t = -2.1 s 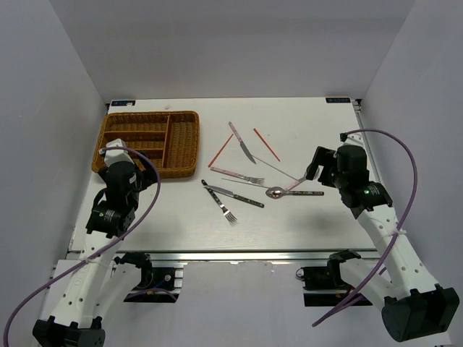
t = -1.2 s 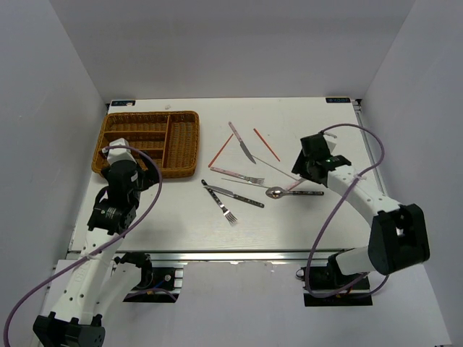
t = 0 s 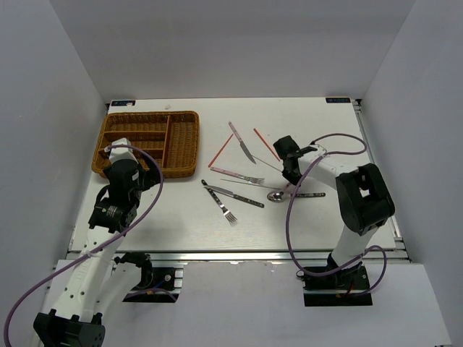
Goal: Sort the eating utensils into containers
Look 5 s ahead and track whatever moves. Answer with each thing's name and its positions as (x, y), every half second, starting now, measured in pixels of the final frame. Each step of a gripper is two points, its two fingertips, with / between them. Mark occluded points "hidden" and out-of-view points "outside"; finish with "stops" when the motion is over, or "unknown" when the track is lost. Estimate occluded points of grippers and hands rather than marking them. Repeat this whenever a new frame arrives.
pink-handled spoon: (299, 175) (283, 154) (220, 127) (189, 134) (176, 144) stops
dark-handled spoon: (295, 196) (294, 197) (294, 197) (294, 197) (294, 197) (294, 197) (294, 197) (294, 197) (295, 198) (295, 202) (273, 181)
robot's left gripper: (132, 176)/(156, 167) (131, 176)/(155, 167) (126, 176)/(149, 165) (125, 176)/(149, 166) (125, 176)/(149, 166) (129, 176)/(153, 166) (192, 167)/(215, 170) (293, 176)/(305, 192) (306, 191)/(311, 201) (308, 200)/(309, 201) (310, 182)/(312, 183)
robot's right gripper: (294, 180)/(295, 181) (296, 152)/(298, 152) (210, 129)/(212, 129) (188, 136)/(193, 137) (213, 129)/(233, 129) (288, 187)/(306, 179) (304, 157)/(330, 159) (354, 151)/(380, 162) (346, 164)/(373, 171) stops

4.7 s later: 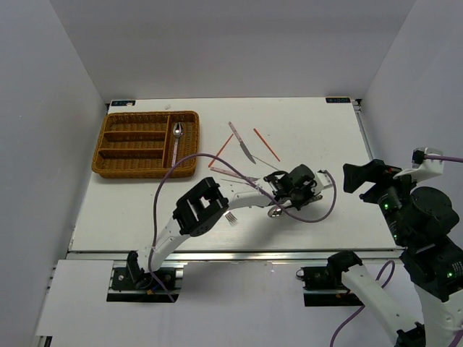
dark-handled spoon: (294, 205) (254, 159) (202, 125) (183, 129) (180, 138) (180, 142) stops
dark-handled knife: (234, 196) (234, 196) (234, 196) (234, 196) (234, 196) (234, 196) (235, 195) (234, 186) (227, 180) (219, 183) (203, 177)
robot's left gripper: (307, 200)/(308, 202) (301, 150)/(303, 151) (195, 106)/(197, 106) (182, 114)/(184, 114) (169, 121)/(189, 121) (129, 128)/(154, 120) (133, 179)/(157, 173) (140, 177)/(164, 170) (187, 168)/(196, 161) (197, 163)/(202, 158) (202, 158)/(202, 158)
robot's right gripper: (345, 163)/(373, 169) (345, 161)/(373, 167) (332, 159)/(359, 163) (321, 162)/(347, 165) (296, 165)/(319, 165) (241, 196)/(254, 190) (240, 200)/(246, 194) (244, 200)/(245, 199) (229, 184)/(230, 182) (221, 186)/(222, 185) (217, 187)/(218, 186)

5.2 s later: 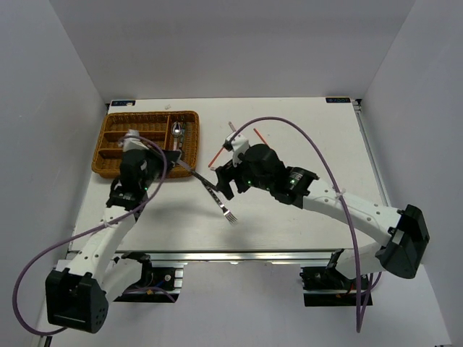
dark-handled knife: (194, 173) (129, 162) (132, 163) stops
pink-handled knife: (242, 143) (242, 143) (242, 143) (242, 143) (242, 143) (242, 143) (242, 143) (241, 143) (240, 144) (236, 147) (233, 147)
robot's left gripper: (178, 152)/(178, 152) (107, 154)/(107, 154) (109, 155)/(110, 151) (106, 149)/(112, 129) (111, 140)/(125, 123) (132, 178)/(152, 167) (133, 176)/(154, 166) stops
robot's right gripper: (217, 185)/(235, 171) (238, 183)/(258, 171) (243, 182)/(262, 170) (241, 186)/(260, 175) (245, 180)/(263, 170) (237, 156)/(250, 150) (233, 139)/(242, 136) (238, 137)/(244, 135) (238, 138)/(242, 136) (233, 141)/(237, 139) (230, 144)/(235, 142)

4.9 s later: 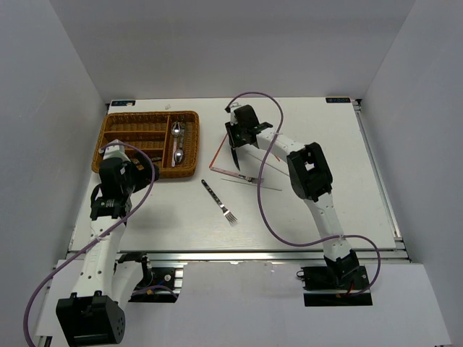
pink-handled knife: (233, 147) (233, 147) (234, 146) (235, 148) (219, 156) (197, 167) (171, 167) (132, 160) (131, 155) (130, 159) (130, 159)
robot's left gripper: (136, 177)/(157, 168) (137, 177)/(157, 168) (137, 177)/(158, 168) (156, 163)/(172, 155) (169, 142)/(178, 138) (174, 148)/(180, 145) (153, 150)/(153, 150) (110, 154)/(110, 154) (104, 149)/(104, 148) (110, 158)/(114, 138) (92, 145)/(101, 124)
robot's right gripper: (230, 143)/(235, 142) (228, 139)/(233, 137) (232, 140)/(232, 140) (236, 133)/(236, 133) (211, 150)/(212, 149) (182, 162)/(183, 161) (187, 167)/(207, 153) (234, 161)/(255, 152) (236, 164)/(256, 155) (234, 166)/(254, 157) (228, 178)/(246, 169)

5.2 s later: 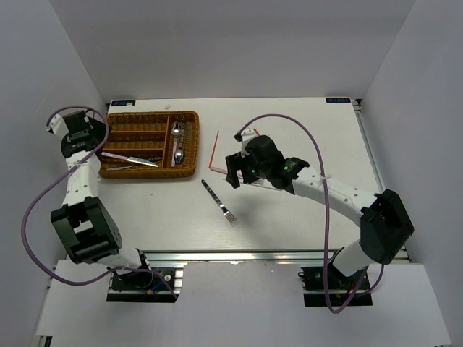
pink-handled knife: (130, 159) (130, 159) (130, 159) (130, 159) (131, 161) (134, 167) (136, 171) (136, 171) hidden hidden (136, 171)
dark-handled fork: (219, 202) (219, 202) (219, 202) (219, 202) (219, 202) (219, 202) (219, 202) (219, 202) (220, 200) (218, 192) (210, 192)
robot's left gripper: (93, 151)/(103, 131) (101, 153)/(106, 146) (100, 156)/(104, 150) (104, 155)/(105, 153) (112, 160)/(113, 159) (115, 171)/(124, 159) (95, 137)/(113, 119) (114, 176)/(134, 163) (126, 176)/(146, 164) (176, 171)/(186, 163) (189, 171)/(196, 165)
robot's right gripper: (227, 178)/(245, 170) (231, 181)/(247, 174) (232, 181)/(247, 173) (232, 183)/(247, 175) (234, 183)/(249, 175) (235, 183)/(250, 175) (228, 195)/(247, 186) (208, 194)/(225, 186) (217, 196)/(217, 196) (208, 181)/(209, 180) (202, 186)/(203, 185)

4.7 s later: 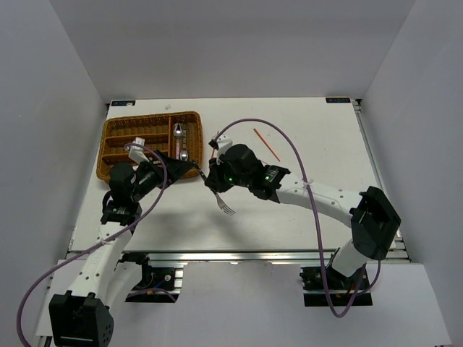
dark-handled fork: (213, 189) (206, 190) (190, 171) (144, 146) (134, 146) stops
pink-handled fork: hidden hidden hidden (237, 176) (237, 176) (237, 176) (237, 176) (238, 175) (246, 167) (234, 167) (226, 174)
thin white chopstick: hidden hidden (252, 184) (252, 184) (252, 184) (252, 184) (252, 184) (252, 184) (250, 193) stops
robot's left gripper: (183, 170)/(193, 163) (194, 164)/(196, 163) (159, 146)/(160, 145) (105, 137)/(105, 136) (115, 144)/(114, 130) (102, 138)/(106, 116) (107, 154)/(121, 136) (118, 168)/(134, 152) (126, 169)/(141, 153) (197, 148)/(209, 142) (212, 144)/(214, 143)
robot's right gripper: (206, 182)/(207, 182) (199, 185)/(200, 185) (215, 176)/(233, 168) (245, 174)/(263, 166) (245, 178)/(263, 171) (234, 174)/(251, 166) (232, 170)/(238, 163) (233, 177)/(237, 171) (243, 169)/(244, 168) (225, 155)/(226, 154) (222, 170)/(222, 169)

